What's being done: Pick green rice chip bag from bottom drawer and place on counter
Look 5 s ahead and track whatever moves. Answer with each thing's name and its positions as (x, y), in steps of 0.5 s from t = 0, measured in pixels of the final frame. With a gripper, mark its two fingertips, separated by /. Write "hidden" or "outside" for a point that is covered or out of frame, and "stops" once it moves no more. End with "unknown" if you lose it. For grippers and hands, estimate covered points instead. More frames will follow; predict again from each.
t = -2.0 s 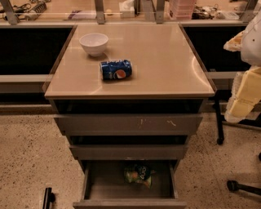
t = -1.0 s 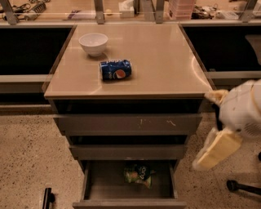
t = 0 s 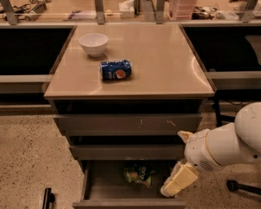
robot gripper: (163, 193)/(178, 133) (155, 203)/(175, 153) (150, 204)/(172, 160) (149, 204)/(174, 163) (146, 204)/(172, 169) (143, 204)/(171, 174) (145, 203)/(172, 176) (140, 197)/(164, 174) (136, 192)/(158, 173) (137, 190)/(159, 172) (136, 189)/(159, 171)

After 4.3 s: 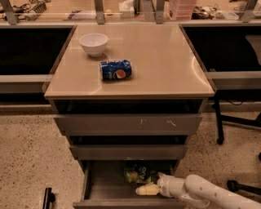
robot gripper: (137, 191)/(159, 173) (136, 189)/(159, 172) (138, 187)/(161, 171) (138, 185)/(161, 171) (135, 184)/(157, 172) (134, 185)/(156, 174) (134, 187)/(155, 176) (134, 188)/(155, 177) (136, 186)/(152, 177) (139, 184)/(149, 178) (142, 183)/(146, 180)

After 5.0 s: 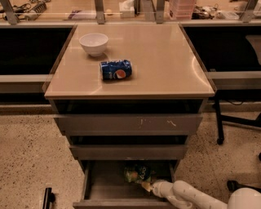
green rice chip bag: (139, 175) (141, 178) (144, 181) (146, 184) (146, 184) (148, 183) (157, 179) (166, 175) (168, 166) (170, 153) (173, 137)
robot gripper: (142, 183)/(146, 180) (145, 186)/(149, 183) (147, 189)/(152, 187) (150, 193)/(154, 190) (151, 193)/(155, 190) (153, 192)/(157, 189) (164, 188)/(169, 184) (175, 185)/(179, 181) (177, 175)/(181, 171) (180, 161)/(185, 156) (183, 143)/(187, 138)

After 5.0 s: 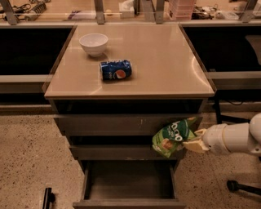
green rice chip bag: (173, 137) (173, 132) (175, 119) (180, 104) (185, 84) (186, 66) (184, 53) (181, 44) (179, 47) (177, 50) (178, 52)
robot gripper: (183, 143)/(187, 138) (184, 138)/(188, 133) (186, 126)/(190, 120) (191, 110)/(195, 104) (196, 91)/(199, 84) (196, 71)/(200, 65) (195, 55)/(198, 49) (194, 44)/(197, 39) (191, 47)/(194, 41) (188, 49)/(191, 44) (186, 53)/(194, 39)

